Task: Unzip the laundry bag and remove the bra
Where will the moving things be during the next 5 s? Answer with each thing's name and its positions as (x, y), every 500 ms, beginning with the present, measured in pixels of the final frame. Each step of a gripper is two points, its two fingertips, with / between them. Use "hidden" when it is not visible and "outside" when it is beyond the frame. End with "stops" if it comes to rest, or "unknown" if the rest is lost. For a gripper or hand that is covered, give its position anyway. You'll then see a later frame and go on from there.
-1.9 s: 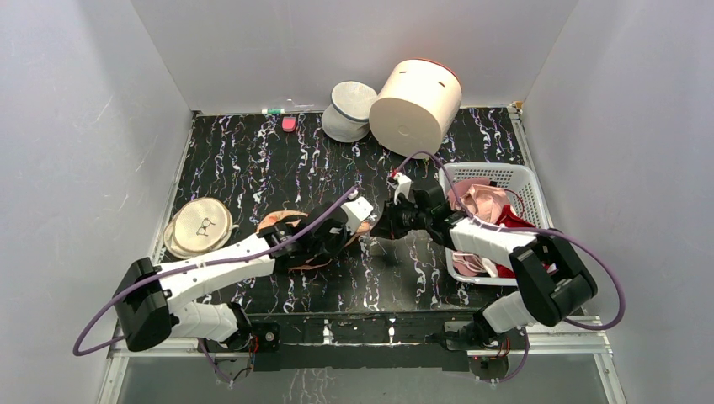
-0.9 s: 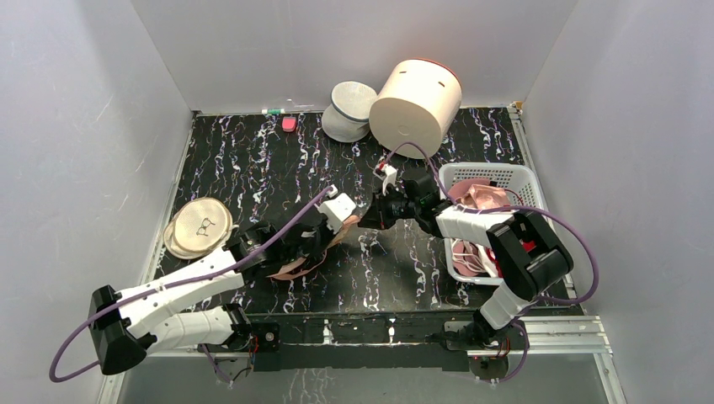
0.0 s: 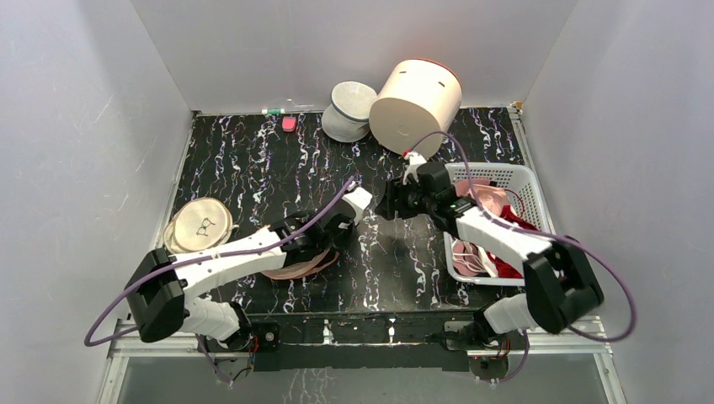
peach patterned mesh laundry bag: (308, 247) (331, 246) (332, 246) (332, 244) (332, 243) (335, 245) (341, 249) (340, 247) (337, 240) (329, 230) (323, 231)
robot's left gripper: (346, 233)/(346, 233) (365, 221)/(378, 230) (343, 227)/(366, 249) (328, 244)/(345, 267) (327, 252)/(333, 260) (334, 256)/(334, 256) (347, 252)/(348, 252) (348, 252)/(348, 253) (334, 225)/(334, 225) (308, 197)/(308, 197) (295, 202)/(295, 202)
robot's right gripper: (376, 210)/(390, 206) (392, 214)/(411, 210) (396, 216)/(418, 211) (394, 217)/(416, 212) (396, 223)/(418, 218) (396, 222)/(418, 217) (390, 231)/(411, 225) (387, 239)/(406, 233) (387, 238)/(407, 232) (370, 258)/(384, 252) (368, 257)/(379, 254)

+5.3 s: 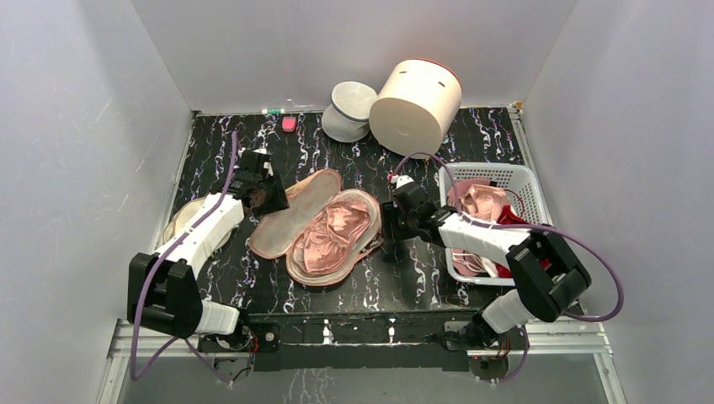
robot's left gripper: (273, 209)/(285, 206) (256, 201)/(286, 195) (287, 217)/(312, 211) (305, 251)/(325, 238) (308, 200)/(330, 192) (300, 205)/(320, 191) (294, 168)/(317, 161) (292, 158)/(317, 160) (298, 156)/(323, 161) stops
robot's right gripper: (383, 234)/(397, 231) (366, 239)/(376, 237) (368, 241)/(375, 240) (379, 229)/(389, 228) (372, 223)/(389, 220) (360, 227)/(378, 227) (362, 220)/(377, 223) (368, 218)/(378, 223) (368, 215)/(373, 219) (365, 213)/(369, 215) (361, 208)/(365, 210)

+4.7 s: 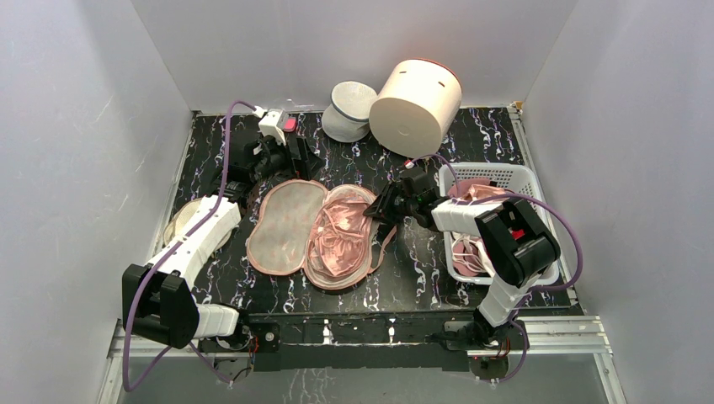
pink satin bra: (341, 237) (341, 236) (343, 232) (353, 212) (394, 188) (484, 204) (478, 218) (471, 226) stops
robot's right gripper: (365, 213)/(369, 215) (361, 208)/(365, 210) (361, 209)/(361, 209) (365, 182)/(365, 182) (420, 147)/(420, 147) (507, 168)/(507, 168) (508, 190)/(508, 190) (483, 196)/(483, 196) (480, 196)/(480, 196) (483, 201)/(494, 205) (467, 180)/(494, 190)

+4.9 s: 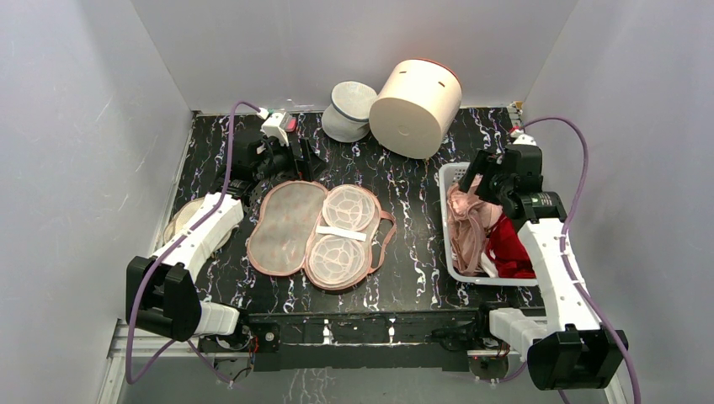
robot's left gripper: (304, 160)/(328, 164) (304, 160)/(328, 164) (304, 160)/(328, 164) (304, 160)/(328, 164) (311, 164)/(335, 170) (327, 191)/(352, 202) (293, 204)/(322, 212) (250, 212)/(280, 209) (258, 214)/(274, 211) (262, 215)/(272, 214) (264, 214)/(266, 214)
robot's right gripper: (461, 181)/(488, 190) (444, 207)/(469, 217) (464, 204)/(491, 220) (466, 199)/(491, 216) (465, 208)/(489, 227) (451, 199)/(477, 201) (438, 209)/(462, 206) stops

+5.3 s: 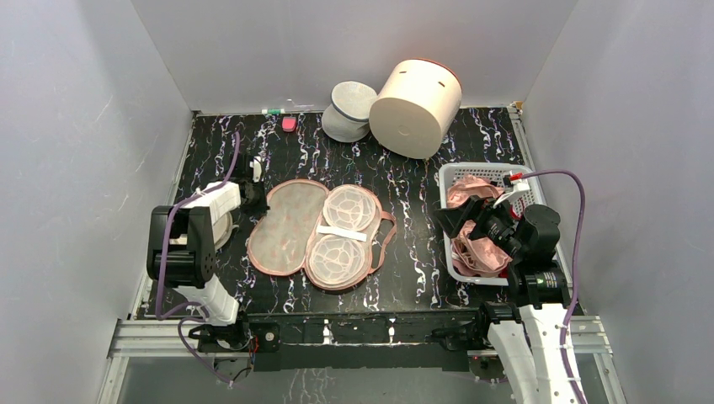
peach patterned mesh laundry bag: (314, 233) (323, 234) (332, 234) (341, 234) stops
robot's left gripper: (265, 213)/(266, 213) (263, 202)/(263, 202) (281, 195)/(281, 195) (325, 197)/(325, 197) (361, 219)/(361, 219) (376, 236)/(376, 236) (378, 242)/(379, 242) (371, 230)/(392, 236) (304, 184)/(331, 184) (239, 144)/(273, 140) (196, 137)/(237, 132)
robot's right gripper: (435, 210)/(459, 206) (434, 210)/(459, 206) (434, 210)/(458, 206) (434, 210)/(458, 207) (434, 210)/(458, 207) (434, 210)/(458, 207) (434, 210)/(458, 207) (434, 210)/(457, 207) (431, 211)/(454, 211) (380, 200)/(410, 192) (460, 138)/(498, 143)

